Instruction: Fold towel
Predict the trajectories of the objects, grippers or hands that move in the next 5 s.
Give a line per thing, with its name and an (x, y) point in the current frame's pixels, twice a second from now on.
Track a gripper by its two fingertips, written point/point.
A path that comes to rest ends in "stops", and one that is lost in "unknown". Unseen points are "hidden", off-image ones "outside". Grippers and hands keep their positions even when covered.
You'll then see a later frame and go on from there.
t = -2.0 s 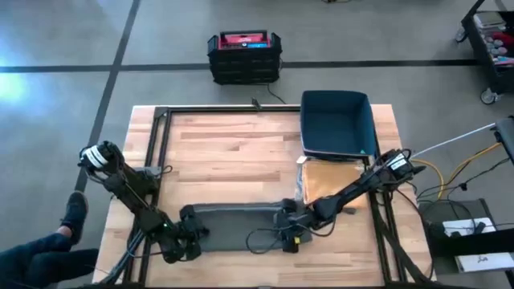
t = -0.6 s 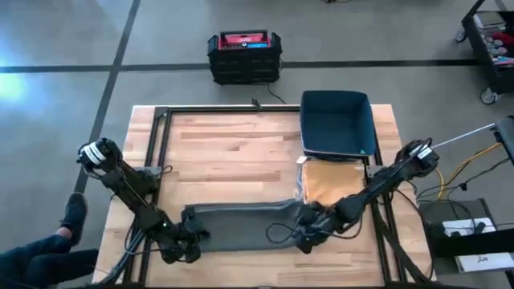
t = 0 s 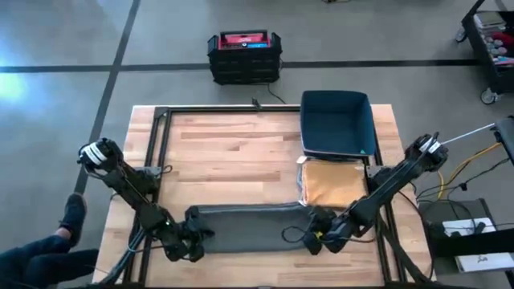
gray towel: (252, 228) (252, 228) (252, 228) (252, 228) (255, 229) (256, 228) (246, 230) (237, 233) (228, 236) (223, 237) (221, 236)
left gripper: (214, 232)/(214, 235) (215, 232)/(214, 235) (216, 231)/(215, 234) (218, 231)/(217, 234) (223, 233)/(222, 236) (231, 236)/(231, 240) (220, 237)/(220, 241) (214, 239)/(214, 243) (207, 242)/(207, 246) stops
right gripper: (308, 219)/(306, 228) (314, 222)/(312, 236) (309, 224)/(306, 235) (304, 227)/(301, 236) (302, 229)/(302, 233) (301, 221)/(300, 225) (270, 225)/(269, 229) (244, 228)/(244, 232) (218, 231)/(218, 235) (206, 232)/(206, 236) (204, 233)/(204, 237)

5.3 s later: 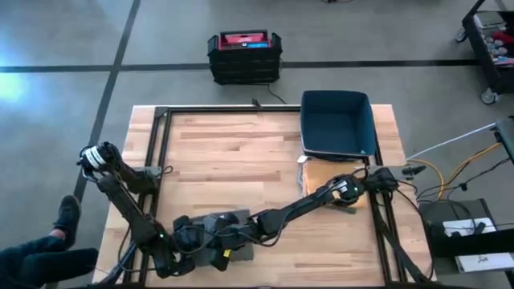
gray towel: (219, 236) (219, 237) (218, 237) (217, 238) (217, 240) (219, 241) (222, 242) (224, 243) (229, 243) (233, 242) (236, 242)
left gripper: (202, 242)/(202, 246) (196, 238)/(196, 242) (195, 237)/(195, 242) (204, 242)/(204, 246) (193, 244)/(194, 249) (191, 249)/(192, 254) (198, 258)/(198, 263) (202, 266)/(202, 270) (205, 269)/(204, 273) (205, 270)/(205, 273) (209, 266)/(209, 270)
right gripper: (202, 234)/(202, 238) (201, 235)/(201, 239) (207, 236)/(208, 242) (224, 237)/(225, 246) (230, 237)/(231, 245) (231, 239)/(232, 247) (231, 245)/(232, 252) (226, 250)/(228, 256) (232, 250)/(235, 257) (252, 234)/(254, 245) (260, 224)/(261, 235)

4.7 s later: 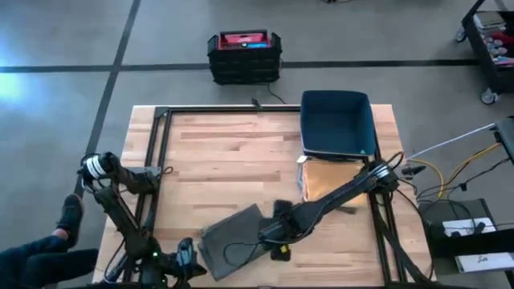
gray towel: (234, 242) (237, 242) (236, 244) (232, 247) (247, 235) (286, 205) (322, 181) (327, 183) (332, 184) (336, 185) (338, 185)
left gripper: (206, 270)/(206, 273) (211, 264)/(211, 268) (216, 261)/(215, 265) (219, 260)/(218, 264) (218, 263)/(217, 266) stops
right gripper: (260, 225)/(262, 237) (260, 223)/(261, 233) (256, 226)/(257, 233) (246, 234)/(248, 239) (256, 226)/(257, 230) (287, 199)/(289, 203) (317, 177)/(318, 181) (322, 179)/(323, 183) (328, 180)/(328, 184) (329, 179)/(330, 187) (319, 198)/(320, 209)

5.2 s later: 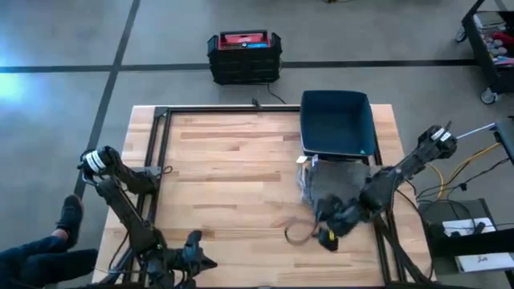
left gripper: (218, 263)/(217, 267) (225, 254)/(224, 258) (225, 255)/(224, 258) (225, 255)/(224, 258) (225, 255)/(224, 258) (227, 253)/(226, 256) (239, 240)/(239, 243) (251, 226)/(251, 230) (269, 211)/(268, 216) (309, 189)/(307, 199) (313, 181)/(312, 197)
right gripper: (314, 211)/(313, 222) (314, 203)/(311, 214) (313, 197)/(310, 208) (312, 201)/(310, 210) (310, 201)/(308, 207) (307, 199)/(305, 203) (306, 196)/(305, 200) (306, 193)/(304, 197) (307, 191)/(304, 195) (309, 190)/(307, 194) (311, 190)/(308, 194)

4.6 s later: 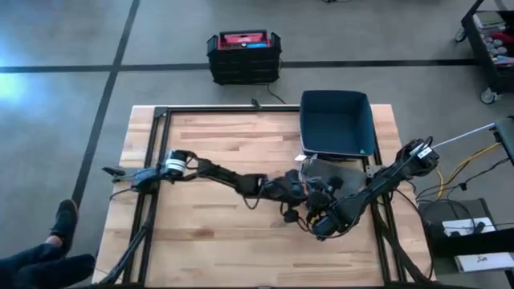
gray towel: (333, 183) (333, 183) (331, 185) (320, 185) (319, 187) (318, 189) (317, 190) (316, 190) (316, 191) (315, 191) (301, 191)
orange folded towel: hidden hidden hidden hidden hidden hidden hidden hidden (316, 188) (314, 188) (301, 188)
left gripper: (316, 185)/(315, 196) (312, 181)/(311, 197) (316, 185)/(315, 190) (305, 189)/(304, 193) (302, 190)/(300, 194) (298, 191)/(296, 195) (298, 188)/(296, 192) (300, 182)/(298, 186) (294, 175)/(293, 179) (293, 176)/(292, 180) (282, 180)/(281, 184)
right gripper: (310, 190)/(308, 194) (311, 190)/(308, 194) (312, 191)/(309, 195) (307, 197)/(304, 201) (314, 199)/(310, 204) (322, 201)/(317, 208) (329, 193)/(324, 203) (337, 177)/(333, 191) (338, 182)/(335, 193) (344, 191)/(340, 203) (341, 203)/(336, 211)

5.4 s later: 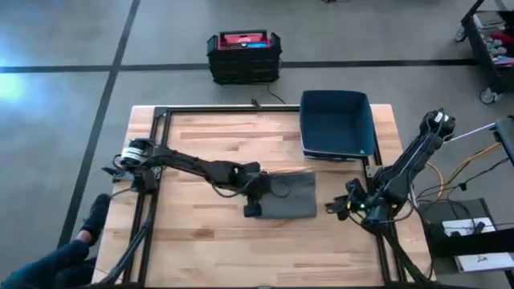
gray towel: (284, 195) (285, 195) (285, 195) (285, 195) (286, 195) (286, 183) (287, 167) (288, 152) (300, 140) (316, 134) (333, 129)
orange folded towel: (284, 190) (284, 190) (284, 190) (284, 190) (284, 190) (285, 178) (286, 162) (288, 147) hidden hidden hidden
left gripper: (270, 186)/(269, 191) (270, 190)/(269, 194) (268, 194)/(267, 198) (269, 194)/(268, 198) (270, 194)/(269, 198) (264, 189)/(263, 194) (256, 183)/(255, 190) (248, 177)/(247, 185) stops
right gripper: (326, 204)/(326, 212) (312, 193)/(313, 201) (305, 188)/(306, 200) (294, 191)/(293, 202) (293, 196)/(292, 201) (293, 183)/(293, 187) (295, 167)/(295, 171) (296, 150)/(296, 154) (304, 136)/(305, 141) (316, 130)/(317, 137) (328, 124)/(328, 132)

